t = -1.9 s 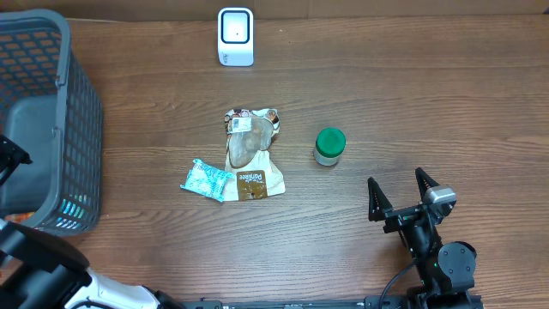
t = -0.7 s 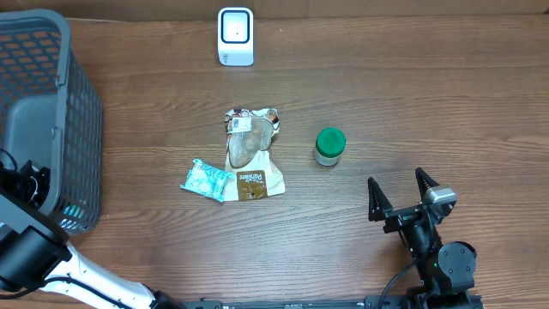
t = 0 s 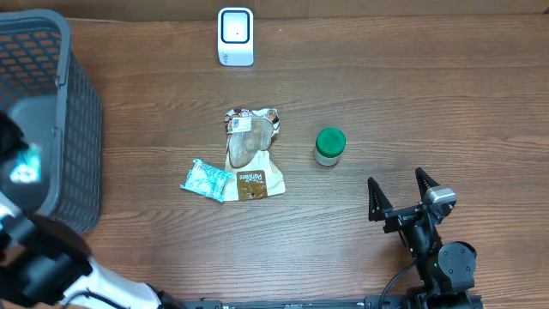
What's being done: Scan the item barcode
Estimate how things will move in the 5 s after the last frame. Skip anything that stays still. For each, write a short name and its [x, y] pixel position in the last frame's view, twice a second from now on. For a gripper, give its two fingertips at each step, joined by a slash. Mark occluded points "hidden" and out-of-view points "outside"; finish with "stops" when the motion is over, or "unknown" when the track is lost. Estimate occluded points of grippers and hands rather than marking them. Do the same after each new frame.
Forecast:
small teal tissue pack: [26, 165] [113, 121] [232, 139] [290, 163] [303, 170] [306, 170] stops
robot's left gripper: [22, 141]/[23, 140] [123, 87]/[124, 86] [250, 123]/[251, 123] [299, 145]/[300, 145] [306, 155]/[307, 154] [308, 154]/[309, 154] [305, 153]/[306, 152] [285, 158]/[322, 143] [271, 125]/[314, 121] [133, 80]/[188, 65] [11, 122]/[61, 83]

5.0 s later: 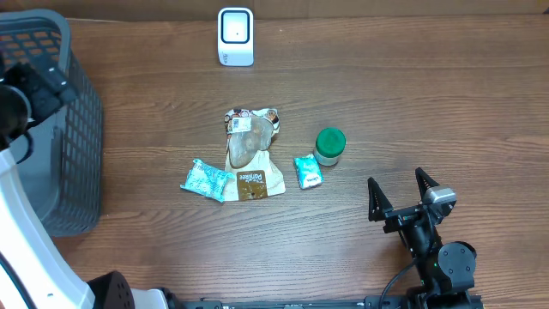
robot's left gripper: [11, 122]/[61, 83] outside/[46, 103] outside/[35, 131] [7, 200]/[45, 163] [6, 222]/[38, 186] [13, 229]/[41, 195] [16, 232]/[40, 200] [30, 236]/[50, 211] [37, 229]/[37, 229] [25, 159]/[25, 159] [115, 93]/[115, 93]

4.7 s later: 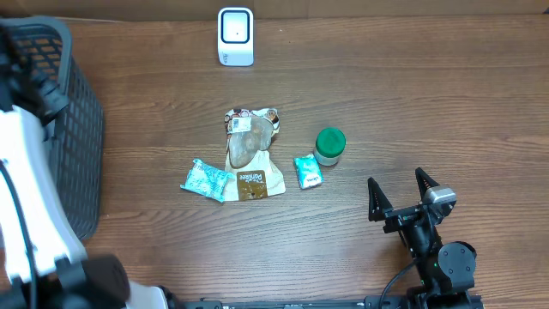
small orange tissue pack: hidden hidden [208, 166] hidden [206, 151] stops
robot's left gripper: [42, 111]/[42, 111] [173, 113]/[173, 113] [225, 135]/[234, 136] [221, 135]/[242, 136] [207, 123]/[242, 123] [143, 106]/[185, 101] [141, 107]/[187, 104] [141, 107]/[187, 104] [141, 106]/[187, 104] [117, 98]/[165, 91] [97, 102]/[146, 93]
robot's right gripper: [372, 180]/[414, 170] [372, 180]/[414, 170] [372, 180]/[414, 170] [372, 180]/[414, 170] [372, 180]/[414, 170] [372, 180]/[414, 170] [372, 180]/[414, 170] [372, 180]/[414, 170] [372, 180]/[413, 171] [376, 186]/[419, 177] [364, 163]/[406, 153]

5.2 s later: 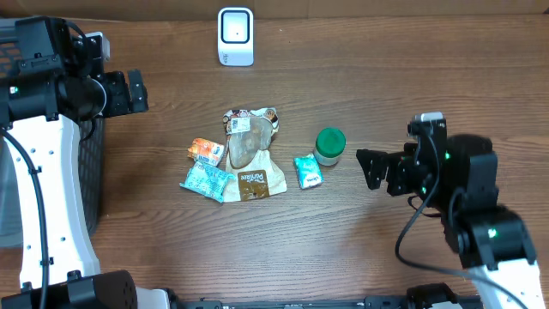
robot's right gripper: [361, 159]/[403, 151] [348, 150]/[387, 144] [327, 148]/[367, 143] [323, 116]/[364, 109] [318, 129]/[361, 129] [321, 130]/[359, 141] [321, 136]/[357, 147] [321, 140]/[357, 151] [321, 140]/[357, 151] stops

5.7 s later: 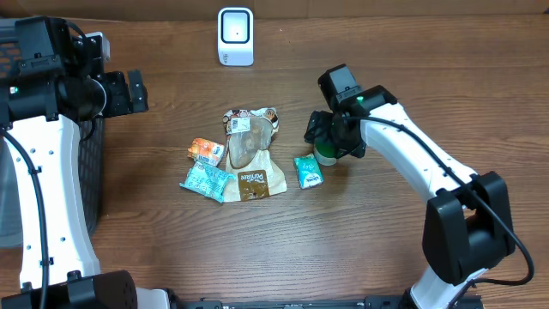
jar with green lid: [328, 146] [328, 146] [328, 144] [331, 141] [334, 138] [336, 136] [337, 136] [339, 136] [333, 138] [324, 140] [322, 139]
robot's right gripper: [315, 140]/[347, 147] [319, 143]/[347, 148] [322, 144]/[343, 144] [325, 148]/[340, 133] [331, 147]/[342, 129] [328, 109]/[363, 105] [321, 111]/[358, 120] [321, 121]/[355, 129] [325, 125]/[358, 133] [324, 118]/[359, 127] [314, 123]/[349, 130]

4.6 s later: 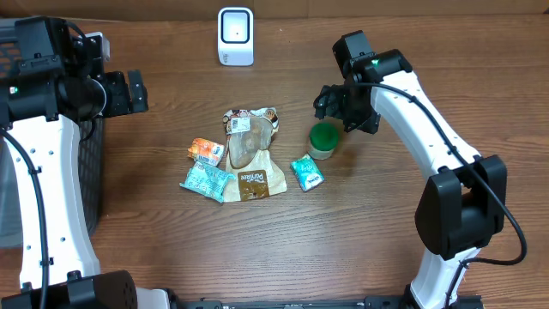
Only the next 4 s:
jar with green lid: [323, 141] [322, 139] [322, 139] [322, 139] [322, 137] [318, 138] [311, 133] [307, 116] [303, 100]
robot's right gripper: [323, 118]/[358, 126] [310, 125]/[345, 129] [305, 134]/[337, 122] [312, 146]/[334, 126] [319, 144]/[334, 132] [314, 143]/[333, 136] [306, 131]/[324, 131] [307, 113]/[320, 119] [310, 106]/[320, 111]

